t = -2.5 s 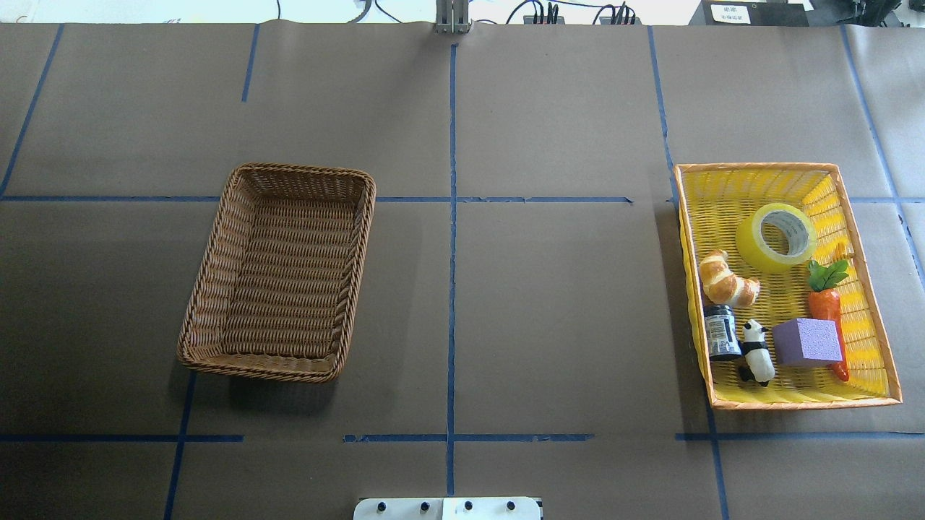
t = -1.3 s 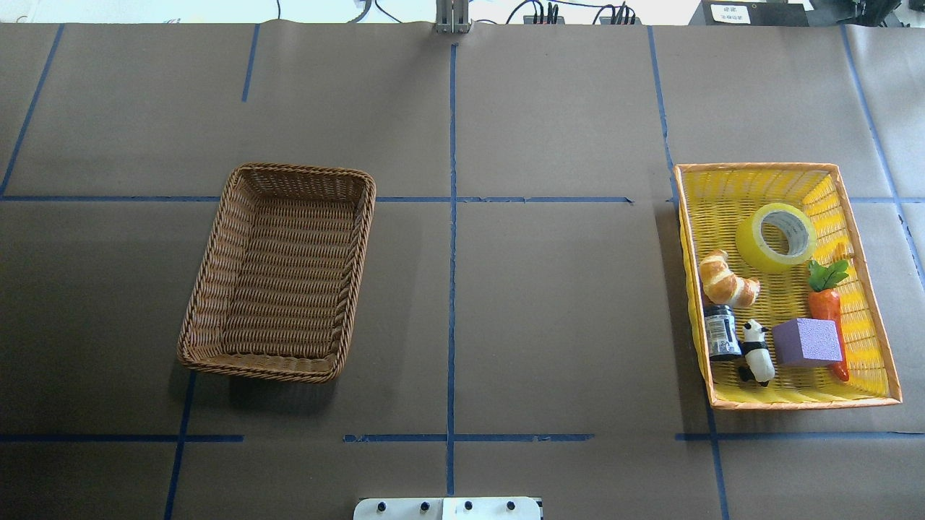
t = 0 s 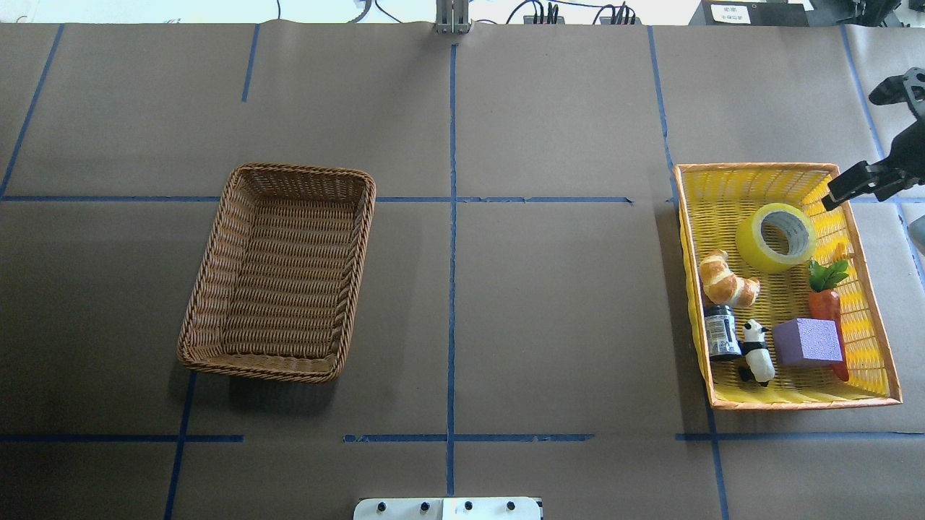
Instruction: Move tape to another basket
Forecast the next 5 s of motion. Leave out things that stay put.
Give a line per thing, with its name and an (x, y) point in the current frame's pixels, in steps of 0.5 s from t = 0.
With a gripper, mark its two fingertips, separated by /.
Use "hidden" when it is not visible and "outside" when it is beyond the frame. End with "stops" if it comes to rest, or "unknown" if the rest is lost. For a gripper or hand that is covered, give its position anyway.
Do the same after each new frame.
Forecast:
yellow tape roll: (776, 237) (776, 237) (776, 237) (776, 237) (777, 216) (756, 181) (682, 183) (586, 221) (543, 237) (518, 239) (505, 248)
robot's left gripper: outside outside outside outside outside outside outside (136, 177)/(182, 154) (242, 181)/(287, 155) (330, 206)/(353, 151) (392, 238)/(393, 161)
robot's right gripper: (821, 208)/(869, 198) (789, 224)/(835, 211) (784, 236)/(828, 220) (789, 237)/(809, 230) (793, 213)/(802, 210) (778, 175)/(787, 176) (704, 192)/(715, 195) (599, 237)/(609, 241) (555, 256)/(564, 262) (535, 262)/(543, 269) (521, 279)/(528, 286)

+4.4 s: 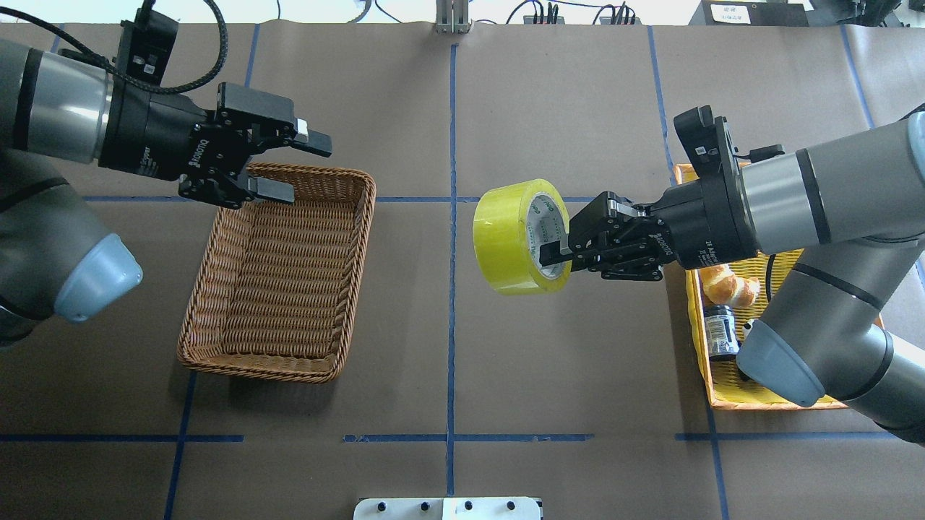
yellow tape roll: (522, 237) (509, 246) (494, 255) (471, 272) (462, 287) (458, 292) (447, 280) (445, 277) (417, 274) (378, 271) (325, 268)
robot's left gripper: (307, 197)/(338, 150) (378, 229)/(382, 156) (418, 259)/(408, 178) (424, 259)/(407, 175) (443, 273)/(423, 188) (455, 275)/(439, 204) (456, 242)/(453, 226) (450, 233)/(449, 231) (425, 239)/(424, 238) (411, 251)/(411, 251) (347, 250)/(348, 250)
robot's right gripper: (540, 258)/(548, 266) (526, 275)/(533, 283) (503, 281)/(509, 290) (480, 303)/(485, 313) (474, 313)/(479, 323) (470, 319)/(475, 329) (469, 313)/(476, 330) (482, 290)/(499, 338) (530, 248)/(544, 300) (592, 215)/(613, 255) (639, 200)/(665, 235)

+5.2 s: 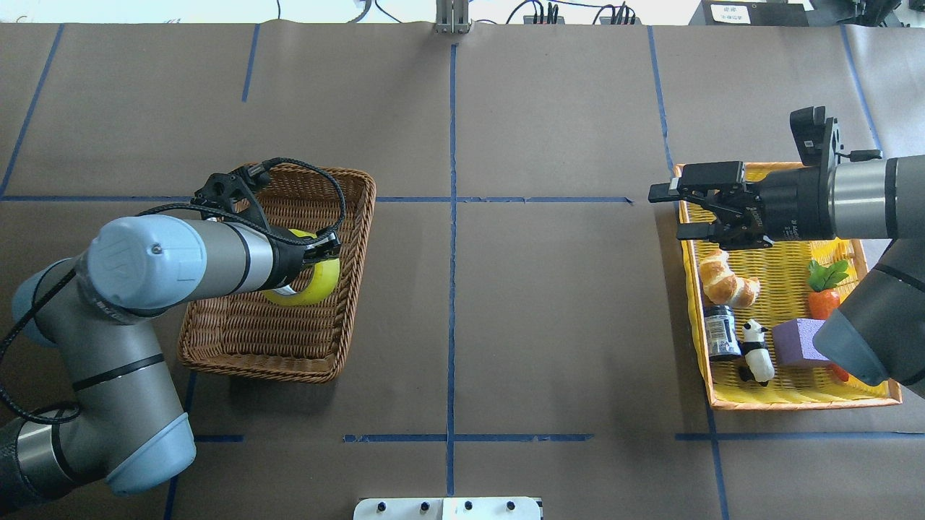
yellow tape roll: (301, 267) (280, 269) (272, 269) (273, 273) (276, 279) stops
robot's left gripper: (331, 255)/(332, 255) (314, 261)/(314, 261) (305, 264)/(306, 264) (307, 274)/(308, 273) (312, 283)/(318, 283) (262, 233)/(319, 224) (112, 148)/(183, 155) outside outside outside outside
robot's right gripper: (649, 196)/(674, 230) (651, 195)/(677, 229) (652, 193)/(679, 227) (651, 194)/(678, 228) (650, 195)/(677, 229) (660, 185)/(687, 219) (771, 145)/(806, 171) (914, 163)/outside outside outside outside

